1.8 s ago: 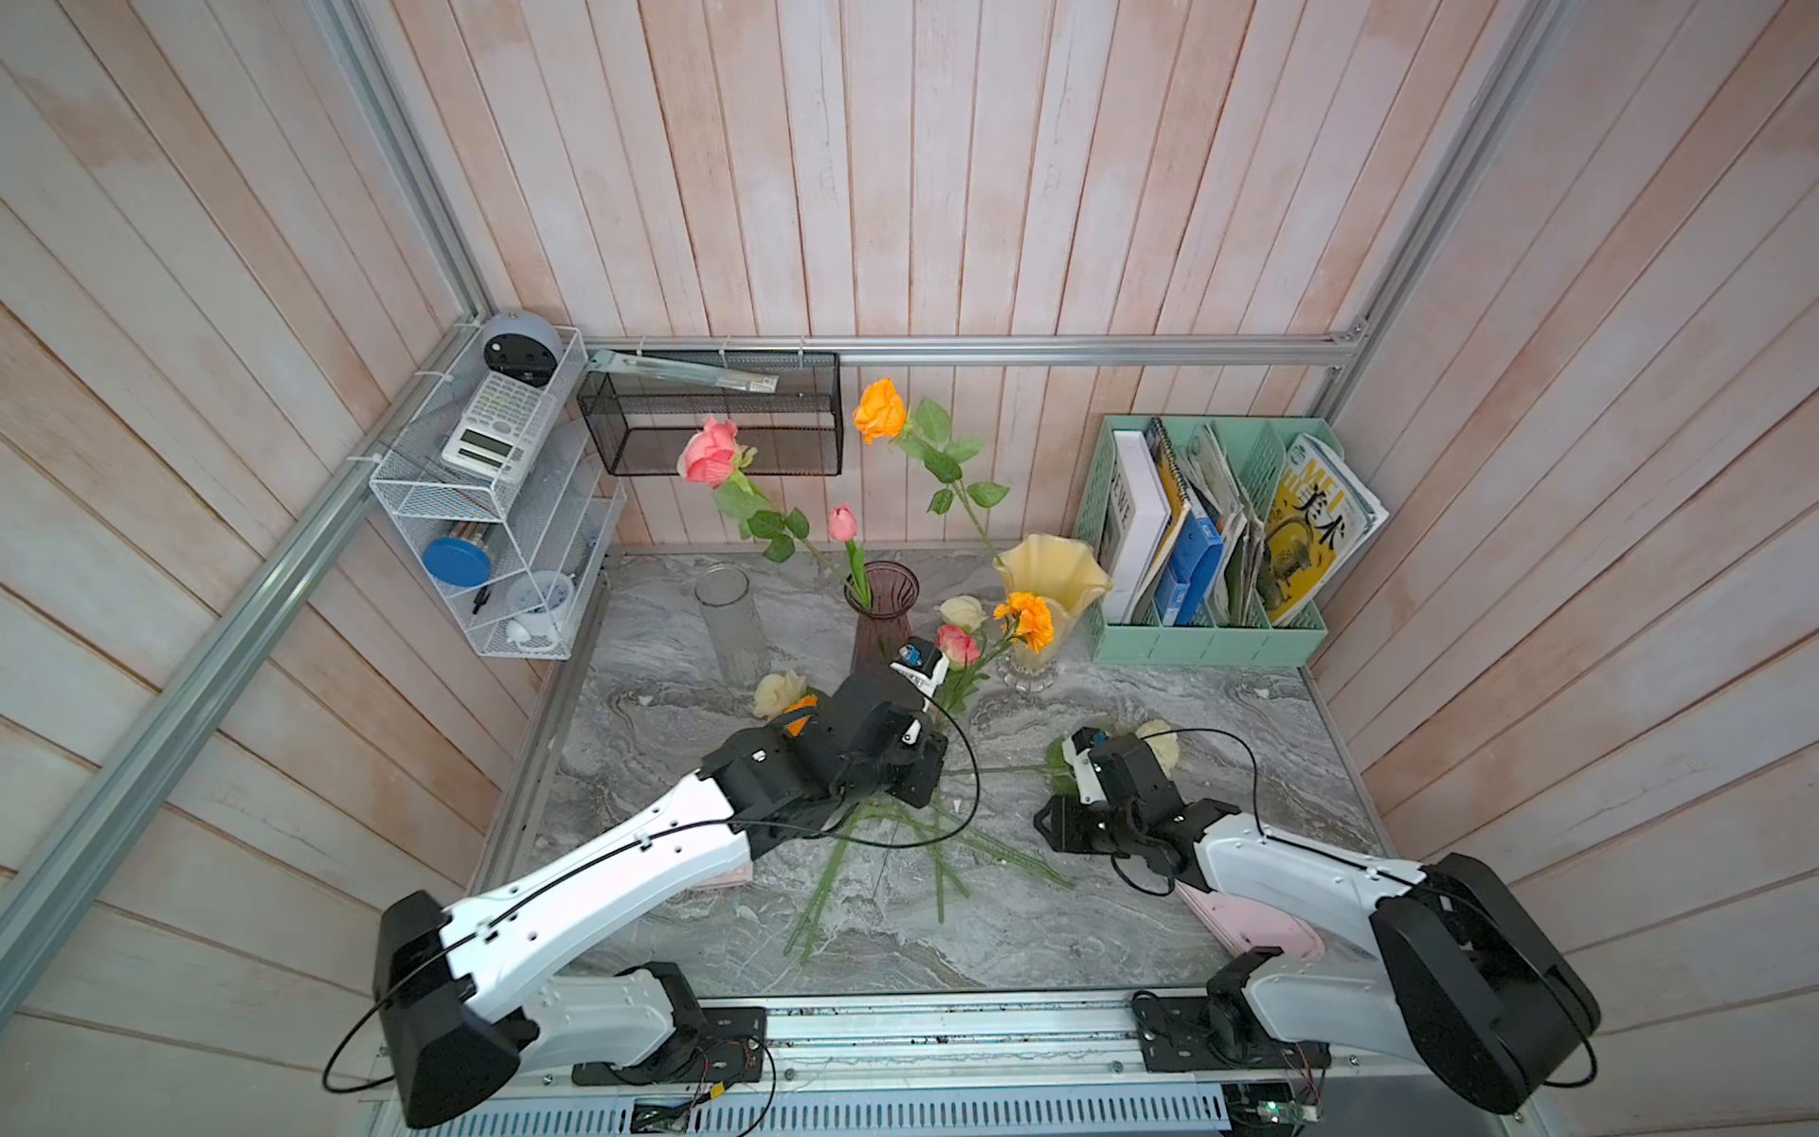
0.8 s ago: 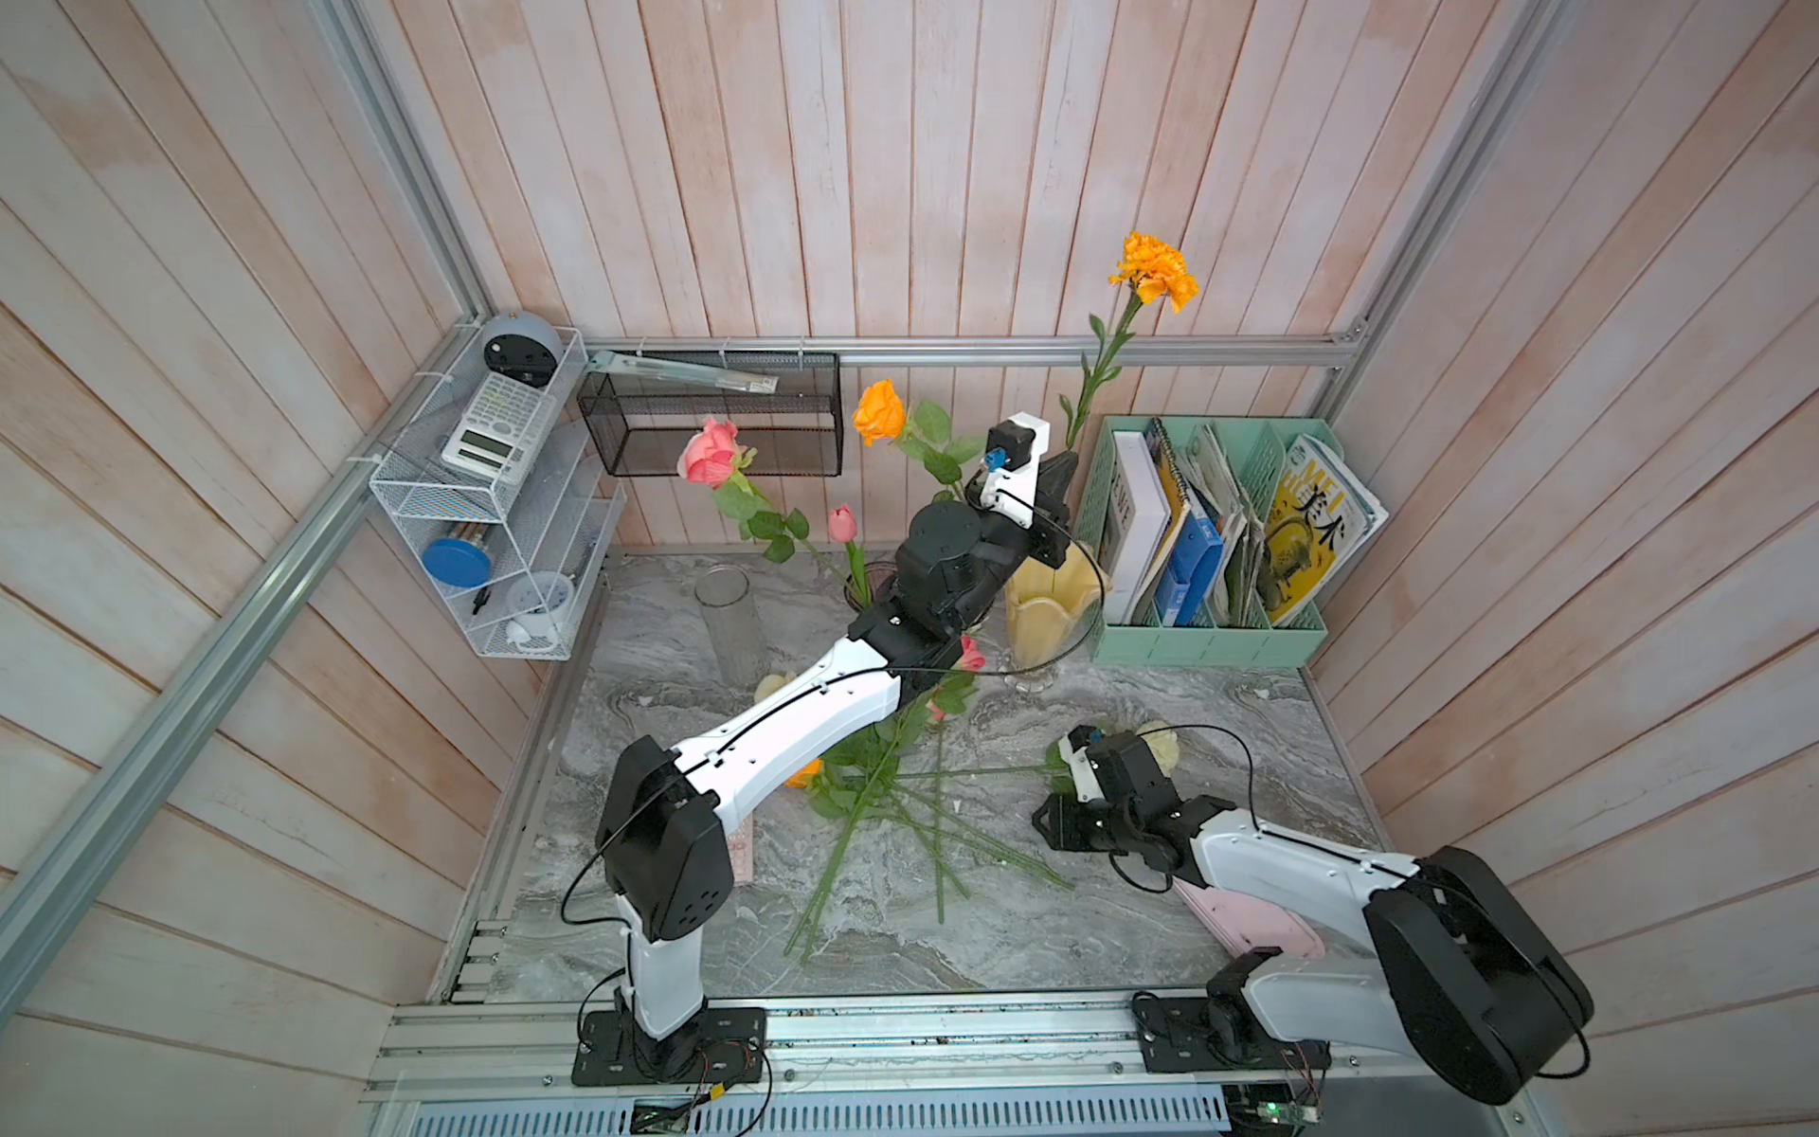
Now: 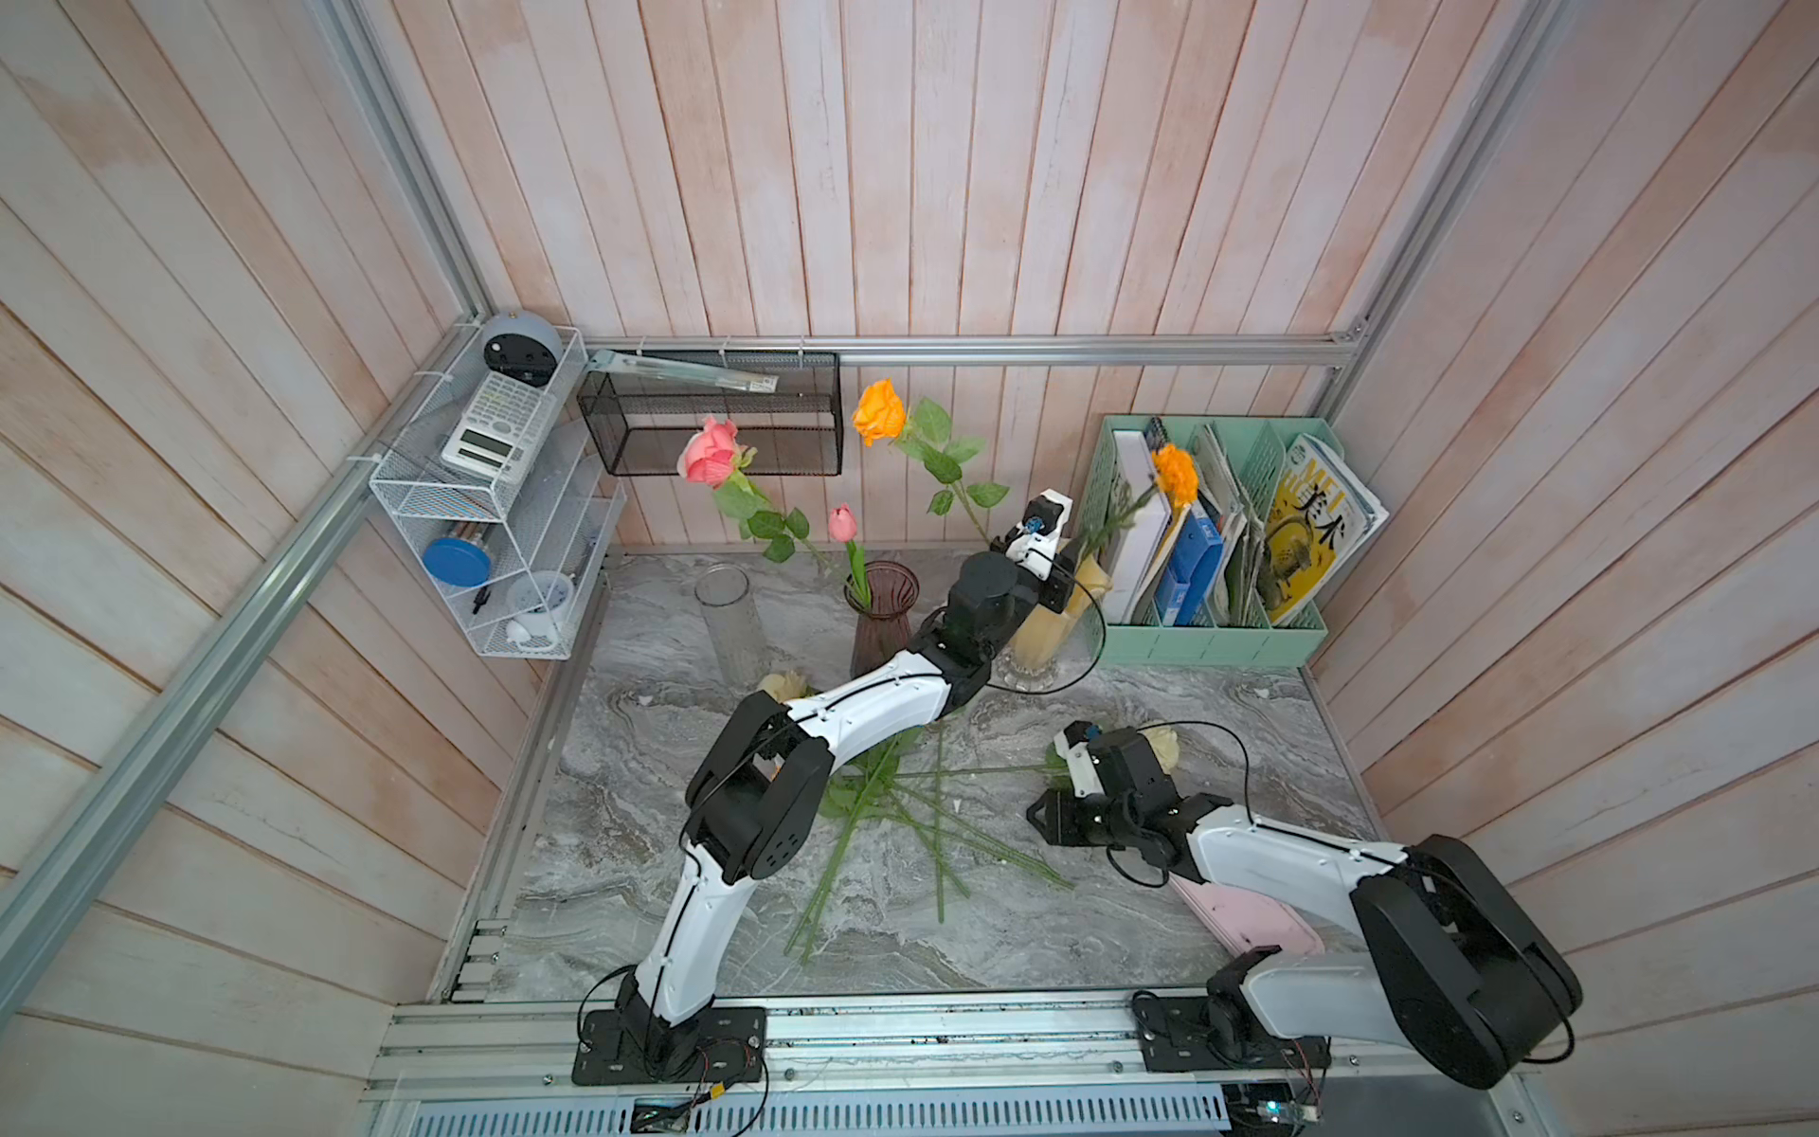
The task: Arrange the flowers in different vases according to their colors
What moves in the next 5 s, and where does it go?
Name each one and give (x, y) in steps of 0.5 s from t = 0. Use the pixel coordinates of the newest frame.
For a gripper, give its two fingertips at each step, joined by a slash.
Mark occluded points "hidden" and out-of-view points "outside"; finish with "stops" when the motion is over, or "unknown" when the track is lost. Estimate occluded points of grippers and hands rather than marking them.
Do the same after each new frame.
pink rose: (918, 719) (918, 719) (918, 719) (918, 719) (918, 719) (918, 719) (918, 719) (918, 719) (924, 705) (944, 653) (890, 527)
robot's left gripper: (1058, 516)/(1085, 530) (996, 542)/(1044, 570) (896, 687)/(931, 708) (857, 764)/(889, 778) (882, 760)/(905, 771) (886, 756)/(902, 766) (881, 756)/(894, 763) (881, 758)/(889, 763) (884, 756)/(887, 758) (892, 726)/(896, 728) (871, 665)/(875, 667)

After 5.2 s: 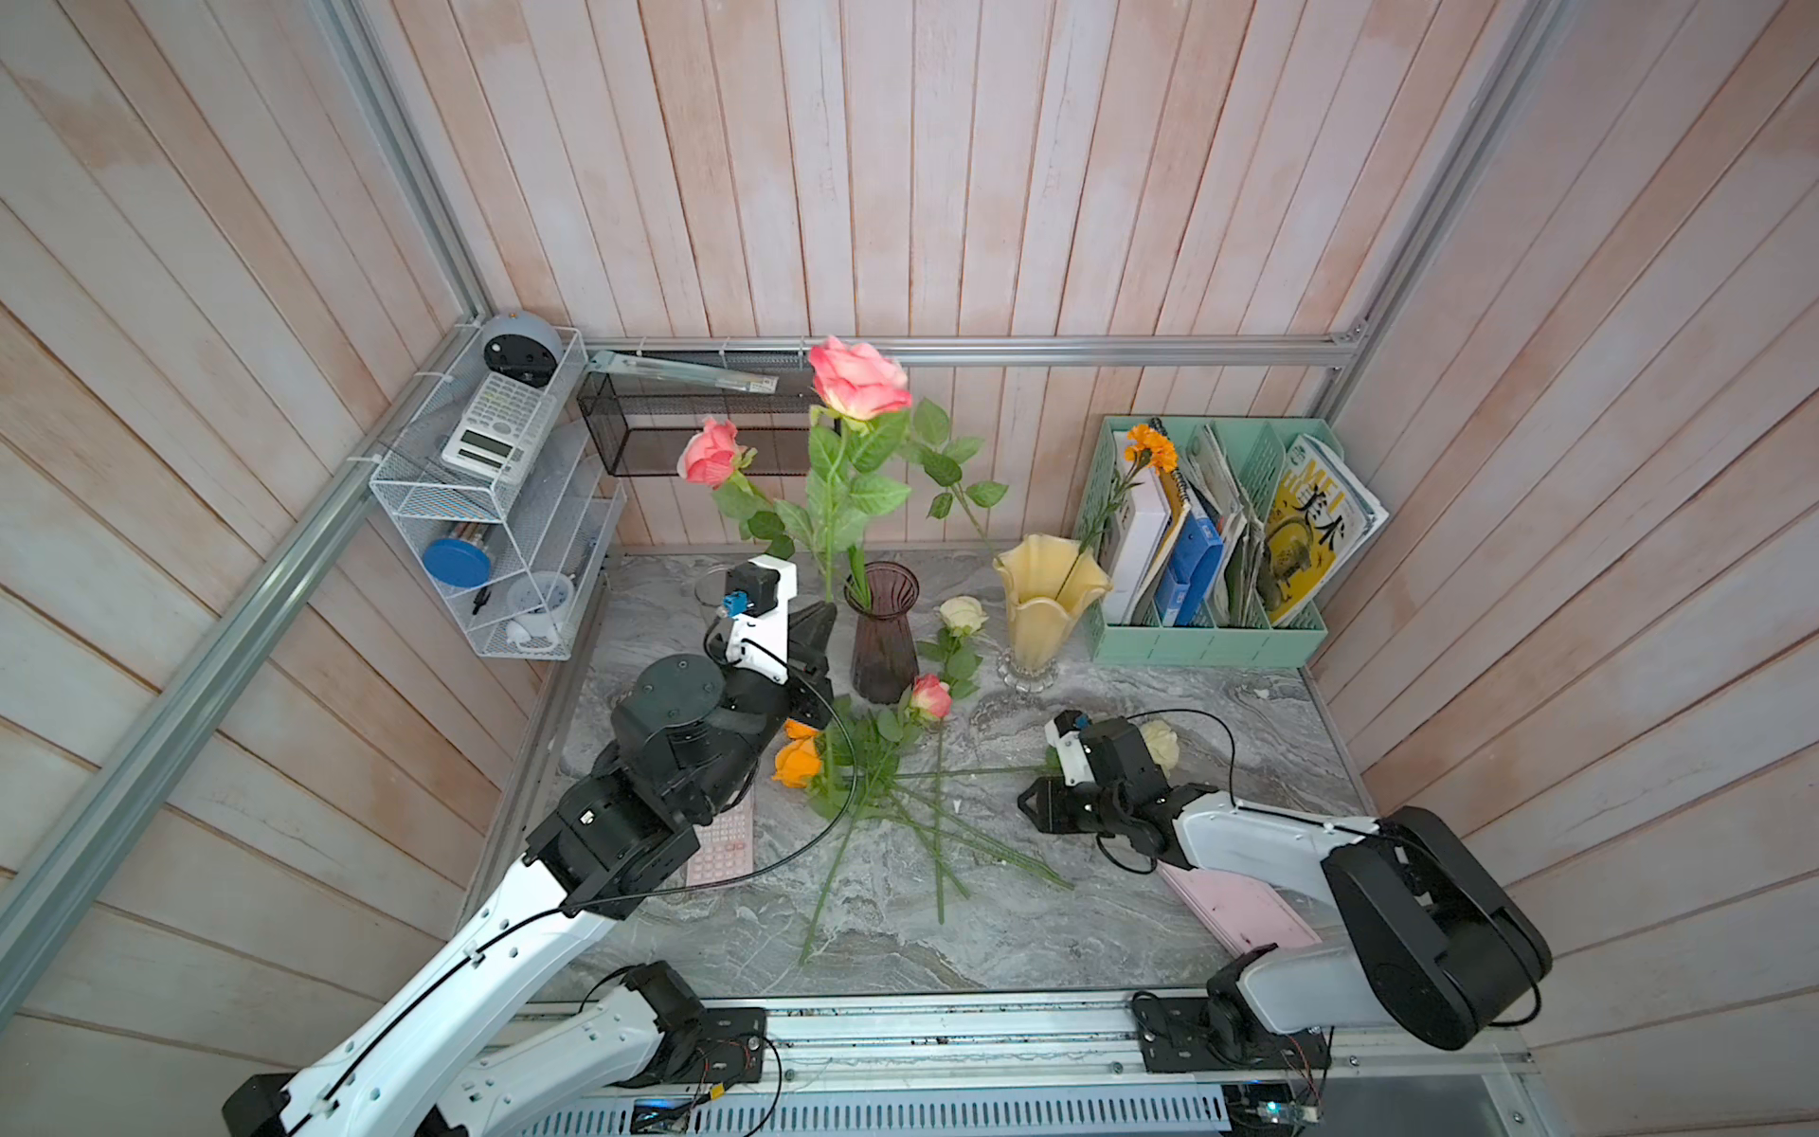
pink rose: (847, 463) (807, 307) (836, 284) (873, 350) (910, 415) (947, 460) (978, 469) stops
white rose: (952, 688) (952, 688) (952, 688) (952, 688) (952, 688) (952, 688) (952, 688) (952, 688) (952, 688) (949, 691) (949, 651)
robot's left gripper: (829, 608)/(834, 609) (830, 464)/(835, 465) (847, 420)/(852, 421) (867, 507)/(872, 508) (843, 514)/(882, 521) (811, 592)/(860, 601) (809, 740)/(853, 745) (811, 756)/(854, 760) stops
robot's right gripper: (1019, 803)/(1040, 802) (1018, 800)/(1038, 800) (1016, 798)/(1036, 798) (1015, 798)/(1035, 798) (1016, 799)/(1036, 799) (988, 780)/(1012, 780) (963, 766)/(989, 767) (929, 753)/(956, 752) (928, 755)/(953, 753) (940, 756)/(946, 755) (953, 719)/(959, 719)

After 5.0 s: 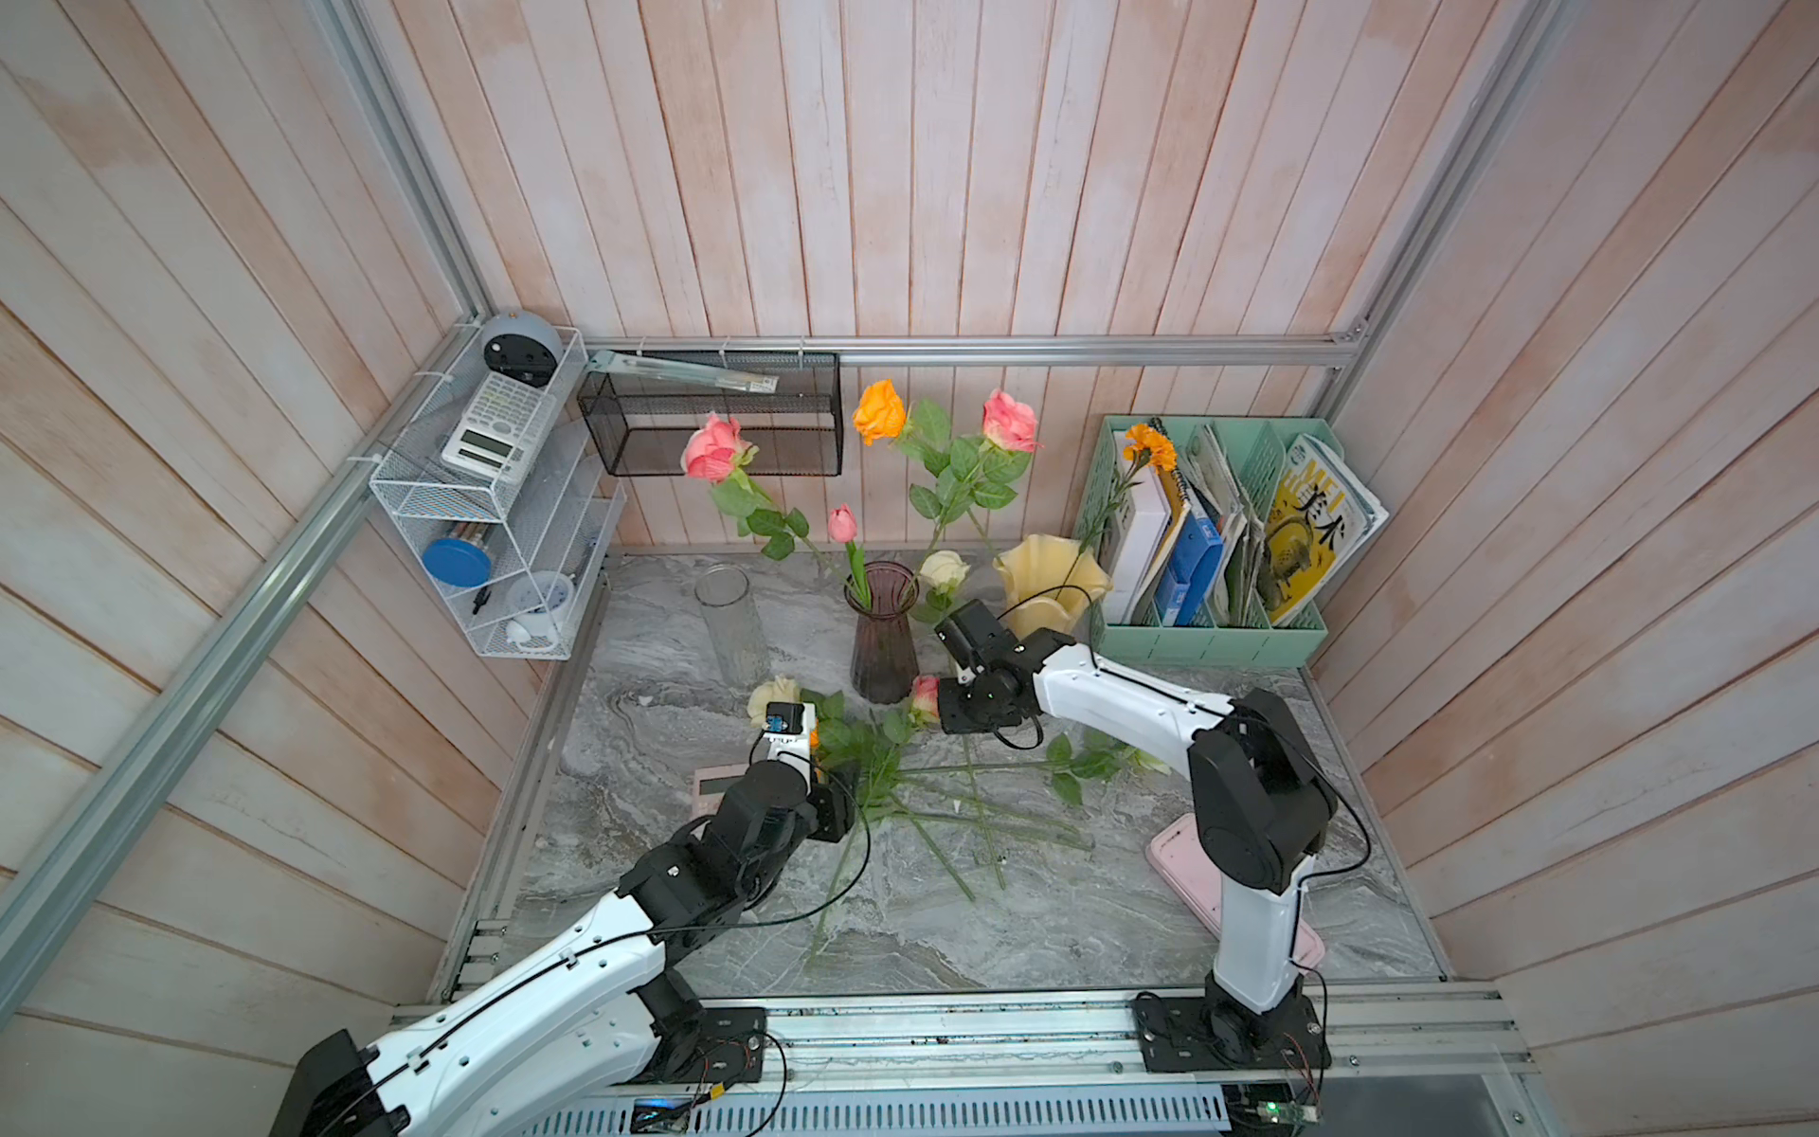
white rose: (949, 651) (962, 626) (957, 607) (954, 615) (949, 645) (946, 701) (989, 503) (982, 425) (980, 415) (977, 416) (962, 415)
robot's left gripper: (815, 760)/(859, 765) (824, 760)/(867, 766) (830, 759)/(872, 765) (836, 760)/(878, 767) (843, 766)/(883, 773) (845, 770)/(884, 780) (865, 742)/(894, 762) (934, 665)/(963, 689) (959, 668)/(988, 693) (967, 667)/(981, 678) (975, 681)/(977, 683)
robot's right gripper: (953, 719)/(959, 719) (969, 697)/(974, 698) (950, 674)/(955, 674) (949, 697)/(954, 697) (950, 743)/(955, 743) (965, 869)/(970, 867) (981, 706)/(987, 702) (955, 618)/(962, 615) stops

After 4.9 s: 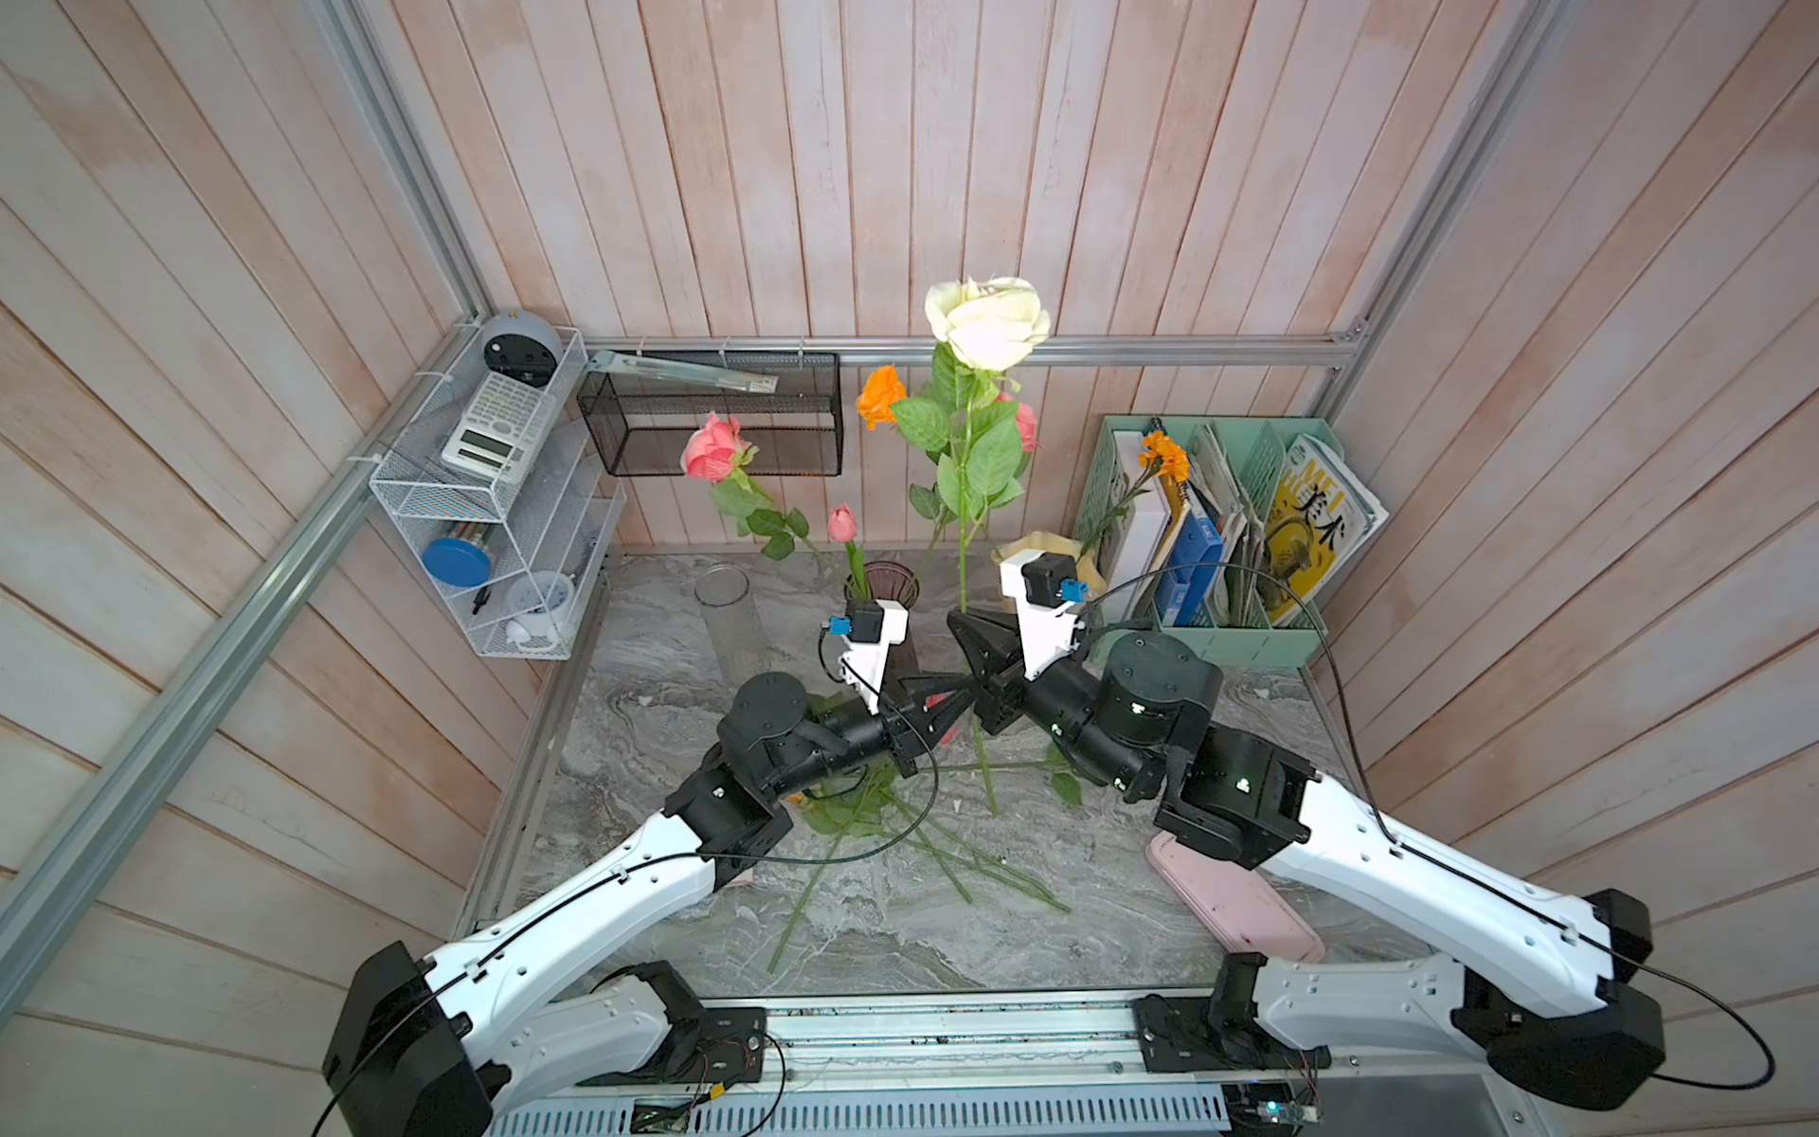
white rose: (975, 421) (881, 378) (625, 216) (586, 223) (582, 253) (609, 320) (624, 433) (622, 460) stops
robot's left gripper: (977, 681)/(980, 682) (908, 646)/(911, 647) (743, 538)/(748, 539) (641, 472)/(646, 472) (673, 469)/(677, 469) (690, 509)/(694, 509) (685, 525)/(713, 523) (671, 533)/(720, 530) (776, 627)/(832, 641) (851, 770)/(885, 788) (839, 828)/(863, 838)
robot's right gripper: (948, 617)/(955, 614) (945, 649)/(994, 619) (963, 694)/(1009, 664) (996, 719)/(1039, 697) (996, 749)/(1037, 732) (998, 742)/(1039, 728) (1005, 742)/(1046, 728) (1014, 748)/(1054, 734) (1020, 750)/(1060, 739) stops

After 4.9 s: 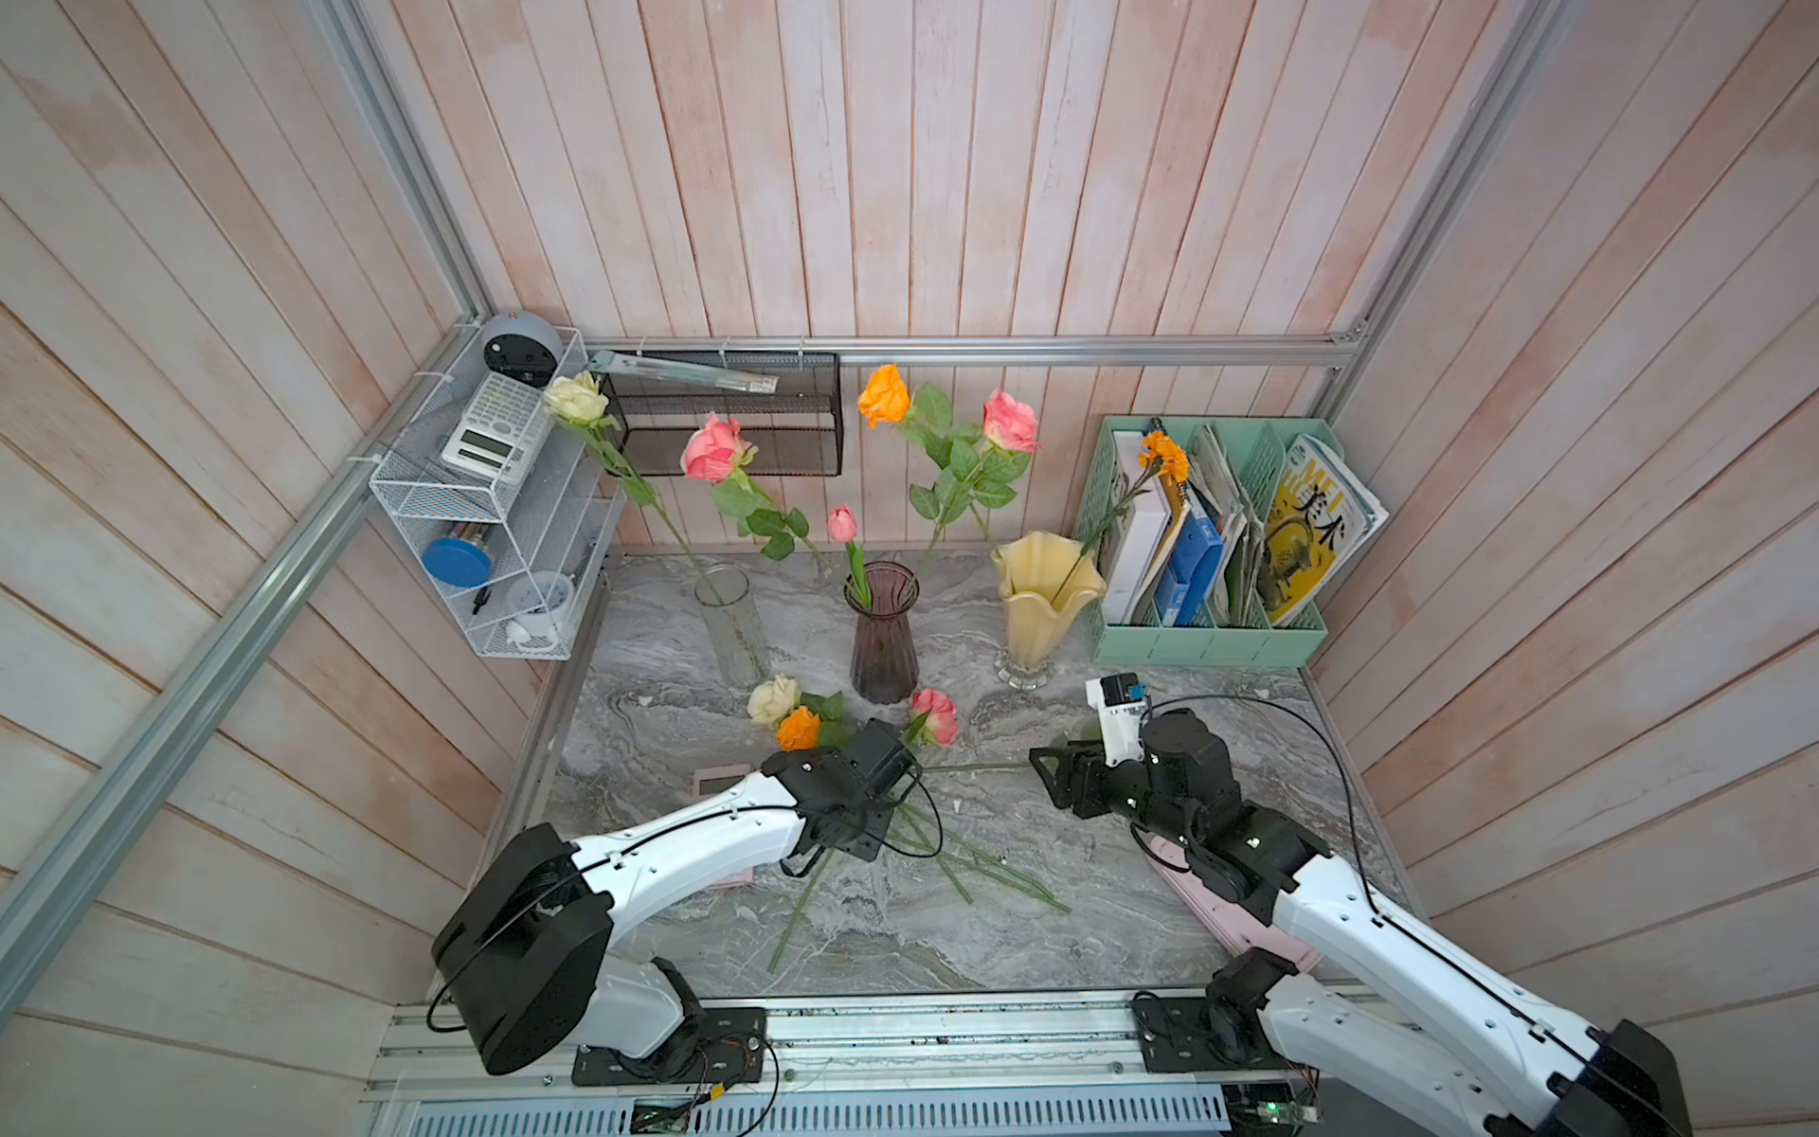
pink and cream rose: (884, 776) (884, 776) (884, 776) (891, 757) (940, 711) (887, 519) (839, 360) (866, 348) (893, 418) (871, 488) (833, 497)
robot's left gripper: (843, 816)/(869, 827) (834, 845)/(855, 853) (829, 849)/(848, 856) (846, 841)/(850, 843) (897, 832)/(902, 833) (861, 681)/(866, 683) (843, 503)/(848, 504) (868, 478)/(873, 478) (875, 502)/(902, 506) (863, 537)/(902, 544) (938, 627)/(974, 660)
robot's right gripper: (1031, 753)/(1069, 746) (1031, 751)/(1068, 745) (1032, 754)/(1069, 749) (1034, 760)/(1071, 754) (1025, 762)/(1062, 756) (1020, 767)/(1057, 762) (1014, 778)/(1051, 774) (1010, 789)/(1047, 785) (1000, 780)/(1035, 775) (998, 779)/(1034, 773) (1045, 771)/(1086, 774)

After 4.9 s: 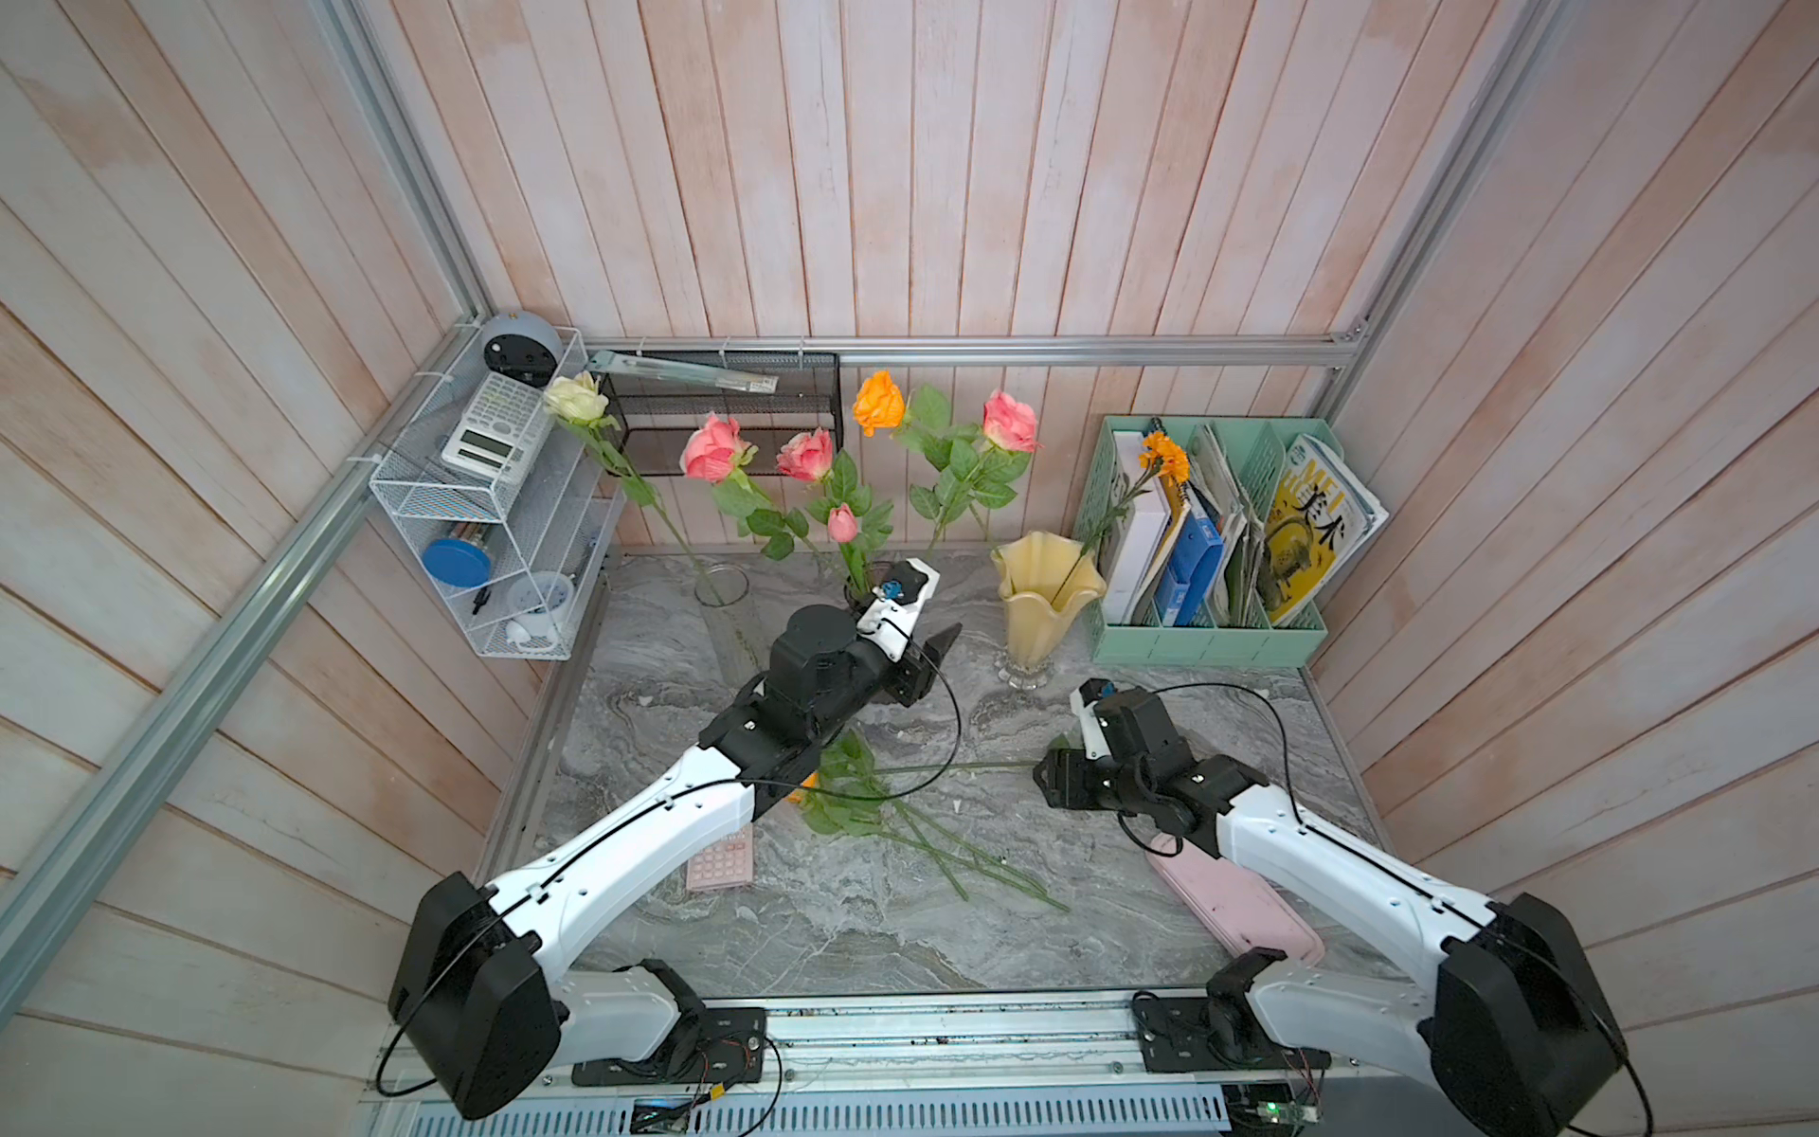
white rose: (1083, 759) (1083, 759) (1083, 759) (1082, 756) (1081, 729) (1103, 653) (1122, 549) (829, 311) (356, 217) (391, 296) (523, 356)
robot's left gripper: (919, 599)/(960, 629) (971, 707)/(991, 743) (973, 733)/(988, 766) (971, 746)/(983, 773) (979, 757)/(980, 760) (999, 711)/(1001, 714) (1022, 669)/(1024, 672) (812, 475)/(817, 478) (529, 439)/(534, 438) (577, 441)/(581, 440) (645, 484)/(648, 484)
robot's right gripper: (1034, 774)/(1075, 775) (1068, 783)/(1109, 790) (1074, 787)/(1115, 794) (1075, 786)/(1116, 794) (1076, 789)/(1116, 797) (1088, 784)/(1128, 792) (1087, 783)/(1126, 790) (1073, 782)/(1113, 789) (1059, 780)/(1097, 787) (1048, 774)/(1086, 781) (1027, 765)/(1061, 770)

